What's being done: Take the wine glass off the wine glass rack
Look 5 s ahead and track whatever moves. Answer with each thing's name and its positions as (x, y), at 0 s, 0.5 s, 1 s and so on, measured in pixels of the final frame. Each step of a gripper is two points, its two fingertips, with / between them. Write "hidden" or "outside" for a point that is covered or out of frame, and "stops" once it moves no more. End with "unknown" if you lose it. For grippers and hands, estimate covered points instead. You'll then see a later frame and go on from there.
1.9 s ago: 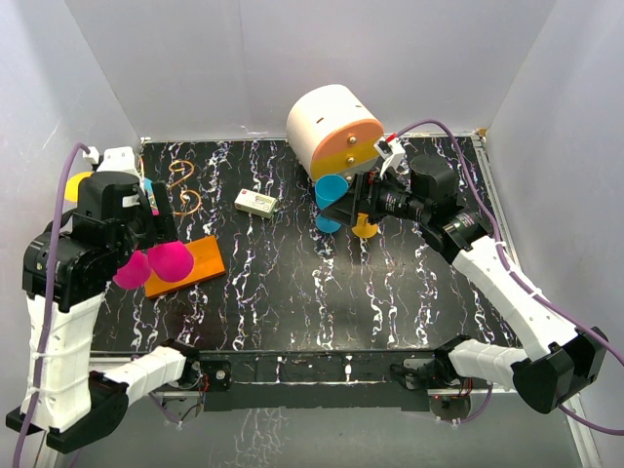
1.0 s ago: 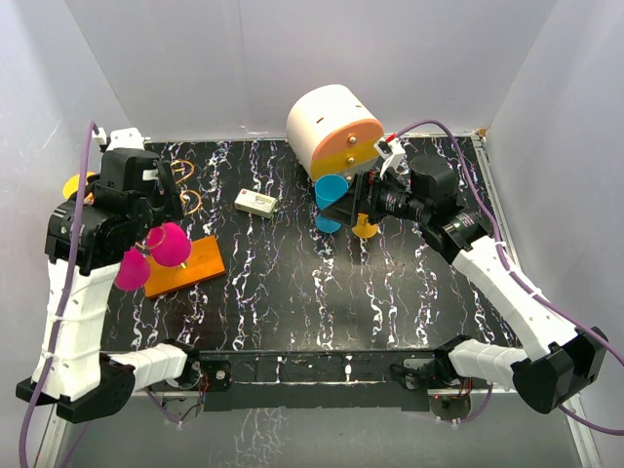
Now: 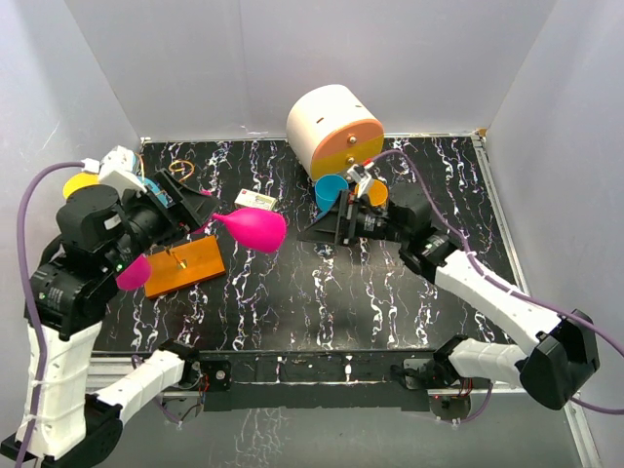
pink wine glass: (247, 227) (268, 218) (278, 222) (348, 203) (463, 168) (474, 154) (439, 171) (417, 205) (411, 215) stops
robot's left gripper: (195, 212)/(218, 200) (213, 217)/(225, 199) (226, 220)/(229, 201) (220, 232)/(225, 208) (201, 233)/(211, 209) (202, 234)/(213, 210) (199, 237)/(211, 213) (194, 238)/(208, 214) stops
robot's right gripper: (298, 235)/(309, 237) (291, 220)/(296, 221) (303, 213)/(301, 214) (322, 220)/(321, 220) (458, 170)/(459, 171) (450, 143)/(451, 144) (418, 172)/(419, 172) (406, 192)/(407, 192) (399, 205)/(400, 205) (396, 206)/(398, 206) (392, 203)/(402, 204)

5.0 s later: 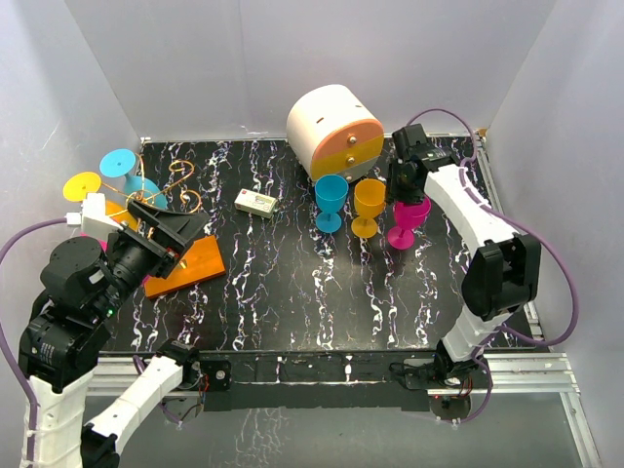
robot's left gripper: (193, 239)/(208, 215) (152, 219)/(178, 195) (70, 238)/(113, 208) (68, 238)/(119, 215) (80, 238)/(130, 219) (83, 238)/(132, 219) (97, 187)/(146, 173) (81, 177)/(125, 157) (60, 231)/(106, 202) (80, 243)/(122, 215) (70, 251)/(112, 221)
robot's right gripper: (391, 202)/(403, 203) (378, 166)/(414, 168) (344, 189)/(373, 180) (334, 209)/(366, 188) (337, 212)/(370, 189) (337, 215)/(370, 191) (336, 219)/(369, 194) (335, 223)/(368, 198) (330, 235)/(361, 205) (336, 240)/(367, 207) (336, 243)/(367, 209)

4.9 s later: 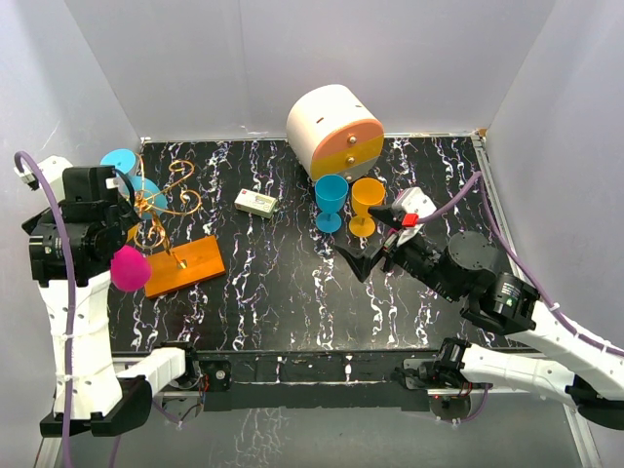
pink wine glass: (120, 258) (124, 254) (124, 255) (122, 256) (122, 255) (117, 253) (115, 247) (119, 241) (122, 235) (126, 238) (130, 248)
robot's left gripper: (70, 250)/(112, 221) (75, 249)/(117, 220) (78, 251)/(118, 222) (80, 248)/(121, 220) (84, 246)/(117, 222) (73, 242)/(105, 218) (66, 240)/(99, 217) (64, 231)/(96, 209) (76, 221)/(108, 200) (86, 222)/(121, 203) (88, 237)/(123, 218)

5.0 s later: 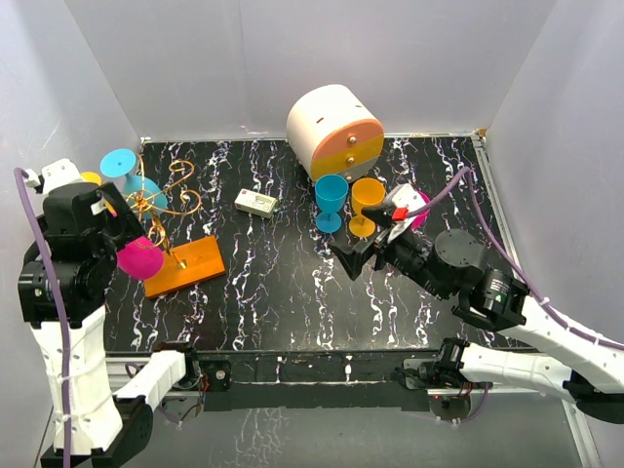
pink wine glass: (131, 249) (145, 258) (194, 269) (206, 273) (216, 277) (227, 282) (306, 253) (345, 240) (338, 236) (330, 236) (326, 234)
robot's left gripper: (88, 239)/(124, 221) (86, 254)/(122, 235) (134, 270)/(156, 254) (163, 292)/(165, 275) (159, 288)/(159, 272) (163, 287)/(165, 263) (161, 283)/(168, 257) (166, 275)/(178, 249) (159, 275)/(170, 249) stops
robot's right gripper: (329, 241)/(361, 210) (310, 250)/(339, 224) (271, 265)/(288, 251) (247, 277)/(248, 279) (247, 277)/(245, 278) (256, 276)/(255, 276) (322, 254)/(323, 254) (335, 239)/(336, 239) (327, 234)/(328, 234) (317, 238)/(318, 237) (303, 233)/(318, 223)

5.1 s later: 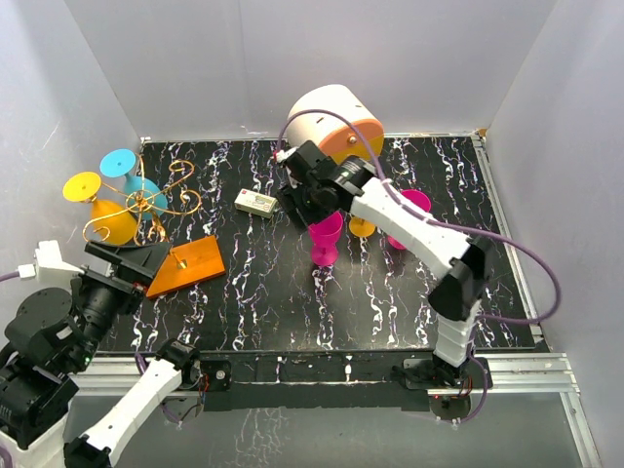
robot's left gripper: (155, 268)/(168, 241) (170, 206)/(201, 184) (168, 148)/(213, 139) (100, 140)/(143, 122) (55, 173)/(101, 147) (57, 205)/(97, 177) (62, 208)/(100, 180) (63, 208)/(99, 179) (66, 204)/(101, 176) (66, 202)/(95, 177) (67, 200)/(93, 177)
robot's right gripper: (299, 227)/(320, 214) (330, 224)/(364, 202) (332, 229)/(365, 205) (327, 235)/(357, 209) (328, 256)/(355, 223) (335, 267)/(361, 232) stops

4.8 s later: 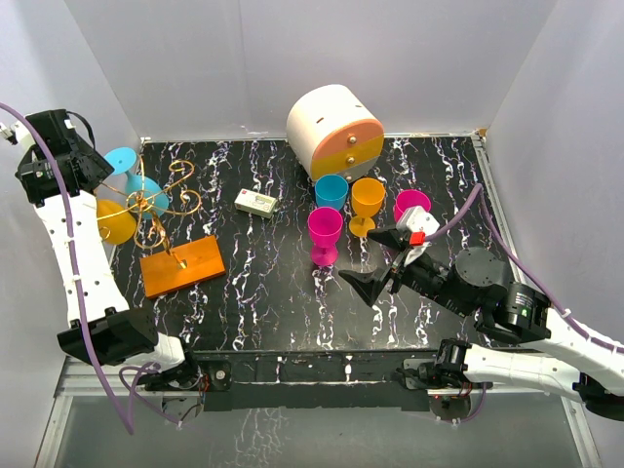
yellow wine glass: (103, 210) (102, 205) (108, 204) (111, 215) (92, 227) (62, 208) (71, 165) (174, 121) (225, 148) (241, 172) (245, 181)
robot's left gripper: (68, 200)/(94, 177) (65, 195)/(90, 171) (72, 194)/(98, 171) (75, 208)/(101, 183) (54, 226)/(79, 198) (17, 217)/(44, 181) (2, 183)/(35, 148) (117, 129)/(128, 110) (170, 156)/(161, 141) (184, 175)/(172, 163) (188, 184)/(178, 171)
robot's right gripper: (338, 270)/(364, 233) (338, 270)/(364, 233) (338, 270)/(364, 233) (337, 271)/(364, 234) (337, 271)/(364, 234) (337, 271)/(363, 234) (331, 268)/(358, 234) (300, 263)/(325, 232) (272, 201)/(293, 174) (288, 171)/(293, 159) (290, 187)/(280, 183)

